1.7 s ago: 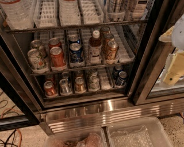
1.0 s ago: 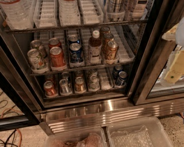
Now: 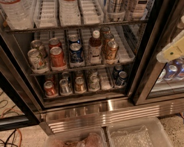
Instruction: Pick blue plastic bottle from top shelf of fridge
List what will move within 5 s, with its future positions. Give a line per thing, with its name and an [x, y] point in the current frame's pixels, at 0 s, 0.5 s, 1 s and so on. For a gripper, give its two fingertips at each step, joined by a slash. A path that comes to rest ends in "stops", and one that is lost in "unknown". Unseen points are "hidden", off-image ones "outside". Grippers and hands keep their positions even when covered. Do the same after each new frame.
robot gripper: [159, 59]/[178, 26] [155, 55]/[180, 23] [152, 52]/[181, 20] [137, 37]/[176, 14] [129, 27]/[171, 10] [125, 21]/[169, 8] [122, 22]/[165, 9] [117, 23]/[159, 11] [114, 23]/[156, 12] [114, 21]/[156, 11] [117, 19]/[160, 10]

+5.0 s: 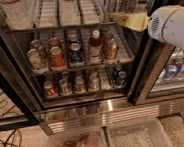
robot gripper: [117, 19]/[160, 10] [115, 19]/[158, 11] [114, 20]/[157, 11] [113, 20]/[156, 11] [115, 19]/[156, 11] [113, 20]/[157, 12] [109, 23]/[156, 14] [105, 24]/[152, 15] [100, 22]/[146, 14] [102, 21]/[150, 13] [103, 21]/[151, 13]

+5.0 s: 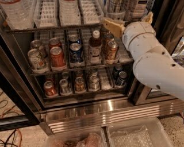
robot gripper: [103, 21]/[151, 13] [106, 19]/[155, 11] [111, 18]/[154, 10] [115, 16]/[151, 9] [117, 14]/[150, 8] [119, 12]/[151, 7] [120, 10]/[154, 5] [127, 7]/[155, 3] [127, 3]/[156, 0] [130, 2]/[152, 0] [131, 2]/[151, 0]

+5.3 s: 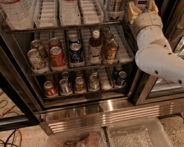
plastic bottle with blue and white label: [137, 5] [137, 5] [137, 5] [137, 5] [137, 5] [137, 5] [137, 5] [137, 5] [137, 5] [138, 3] [140, 1]
robot gripper: [131, 3]/[150, 0] [131, 3]/[150, 0] [128, 3]/[152, 0] [124, 4]/[154, 1] [120, 5]/[156, 1] [123, 3]/[154, 0] [130, 1]/[150, 0] [130, 2]/[150, 0] [130, 2]/[150, 0] [130, 1]/[151, 0] [131, 0]/[153, 0]

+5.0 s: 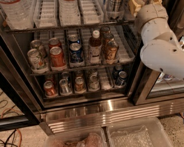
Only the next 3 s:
plastic bottle with blue and white label: [140, 1] [143, 1] [143, 1] [142, 1] [144, 2] [141, 8] [139, 12]
robot gripper: [131, 0]/[153, 0] [134, 0]/[156, 0] [133, 1]/[156, 0] [131, 3]/[153, 0] [135, 7]/[156, 0] [130, 17]/[151, 5] [127, 21]/[148, 10]

